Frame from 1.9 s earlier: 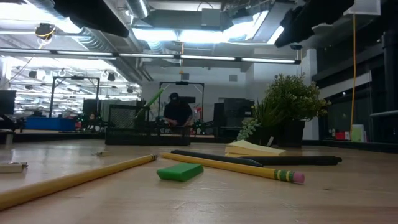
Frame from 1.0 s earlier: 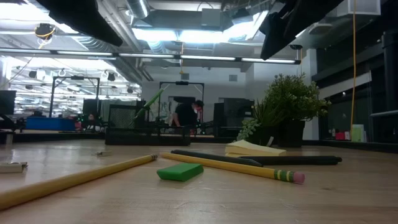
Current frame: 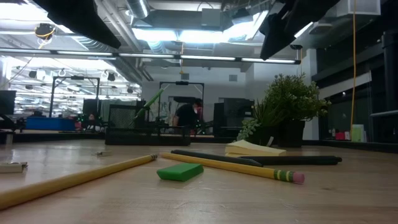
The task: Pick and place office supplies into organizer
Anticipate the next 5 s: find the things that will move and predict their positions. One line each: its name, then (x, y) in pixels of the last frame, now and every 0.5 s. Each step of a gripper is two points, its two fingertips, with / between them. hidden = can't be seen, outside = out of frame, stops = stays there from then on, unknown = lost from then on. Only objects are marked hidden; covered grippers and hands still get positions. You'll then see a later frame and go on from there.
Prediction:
robot's right gripper: (284, 35)/(261, 59) (276, 43)/(256, 60) (264, 50)/(254, 62) (271, 65)/(262, 75) (272, 108)/(261, 107) (268, 119)/(263, 118) (260, 142)/(264, 141) (259, 140)/(264, 143) (261, 141)/(265, 144) (262, 154)/(267, 159) (263, 157)/(267, 160)

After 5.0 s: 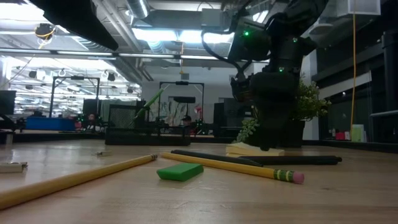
yellow sticky note pad: (254, 150) (249, 151) (248, 150) (238, 141) (229, 132) (214, 115) (196, 92) (187, 86) (180, 98) (173, 105) (171, 112)
robot's left gripper: (117, 48)/(117, 48) (117, 48)/(117, 48) (117, 48)/(117, 48) (117, 48)/(117, 48) (117, 49)/(117, 49) (113, 24)/(113, 24) (111, 26)/(111, 26) stops
robot's right gripper: (263, 157)/(267, 160) (265, 159)/(266, 159) (264, 157)/(264, 157) (258, 145)/(258, 145) (246, 129)/(246, 129) (223, 102)/(223, 102) (209, 85)/(209, 85) (198, 79)/(198, 79) (190, 96)/(190, 96) (184, 101)/(184, 101) (177, 110)/(177, 110)

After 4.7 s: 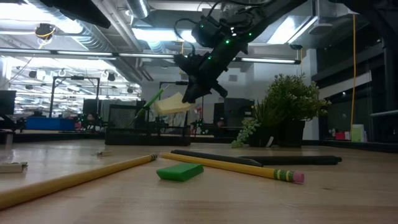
yellow sticky note pad: (172, 105) (171, 117) (169, 129) (170, 138) stops
robot's left gripper: (109, 26)/(109, 26) (108, 26)/(108, 26) (108, 26)/(108, 26) (108, 26)/(108, 26) (108, 26)/(108, 26) (109, 22)/(109, 22) (106, 21)/(106, 21) (97, 18)/(97, 18) (100, 14)/(100, 14) (102, 13)/(101, 13) (104, 15)/(103, 14)
robot's right gripper: (183, 102)/(183, 102) (176, 118)/(176, 118) (179, 124)/(180, 124) (176, 123)/(181, 125) (174, 113)/(176, 115) (201, 67)/(201, 67) (219, 41)/(219, 41) (263, 40)/(263, 41) (307, 85)/(305, 86) (308, 142)/(295, 140) (315, 175)/(297, 169)

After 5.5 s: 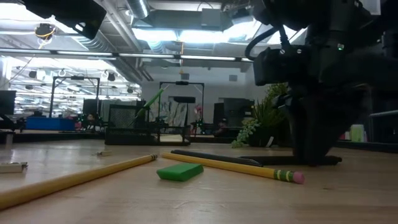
black pen: (287, 161) (287, 160) (272, 131) (252, 94) (221, 54) (196, 30) (184, 17) (177, 6) (178, 8) (181, 15) (187, 24)
robot's left gripper: (104, 14)/(103, 14) (104, 15)/(104, 15) (118, 5)/(117, 5) (138, 4)/(137, 1) outside (163, 12)/outside outside (177, 11)/outside (178, 8)/outside (182, 19)/(181, 17) (186, 32)/(186, 31)
robot's right gripper: (303, 175)/(294, 171) (297, 173)/(295, 172) (286, 139)/(284, 139) (257, 92)/(255, 92) (227, 54)/(226, 53) (208, 37)/(207, 35) (195, 17)/(194, 15) (187, 8)/(186, 6) (186, 7)/(185, 5) (186, 6)/(185, 5) (190, 9)/(190, 9)

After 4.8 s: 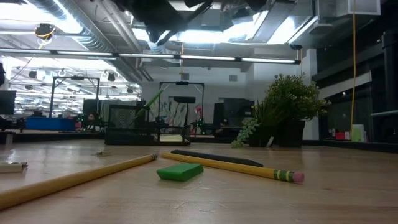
black pen: (185, 22) (190, 26) (178, 36) (150, 53) (130, 72) (124, 88) (130, 107) (133, 116) stops
robot's left gripper: (186, 27)/(185, 26) (192, 30)/(192, 29) (178, 40)/(178, 40) (149, 54)/(150, 54) (129, 77)/(130, 77) (126, 88)/(127, 88) (126, 91)/(129, 91) (129, 82)/(132, 81) (147, 49)/(147, 49) (145, 28)/(145, 27) (111, 41)/(111, 41)
robot's right gripper: (186, 6)/(185, 5) (202, 25)/(202, 25) (223, 47)/(223, 47) (227, 79)/(227, 79) (207, 67)/(207, 67) (200, 62)/(200, 62) (197, 60)/(197, 60) (197, 60)/(197, 59) (198, 60)/(198, 60) (208, 49)/(208, 50) (209, 56)/(209, 56)

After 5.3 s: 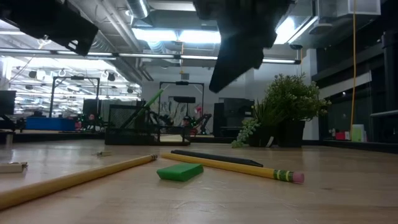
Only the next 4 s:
black pen: (217, 158) (217, 158) (220, 158) (219, 158) (218, 158) (223, 109) (215, 47) (202, 22) hidden
yellow pencil with pink eraser: (231, 167) (231, 167) (231, 167) (225, 167) (217, 167) stops
yellow pencil: (75, 179) (75, 179) (75, 179) (67, 180) (57, 182) stops
robot's left gripper: (96, 31)/(95, 31) (92, 34)/(91, 34) (93, 35)/(93, 35) (93, 35)/(93, 35) (96, 36)/(96, 36) (107, 17)/(107, 17) (109, 9)/(109, 8) (135, 8)/(134, 6) outside
robot's right gripper: (210, 92)/(210, 92) (206, 125)/(212, 127) (208, 164)/(213, 162) (218, 174)/(221, 170) (221, 168)/(222, 168) (226, 109)/(226, 108) (220, 52)/(220, 52) (191, 11)/(191, 12) outside

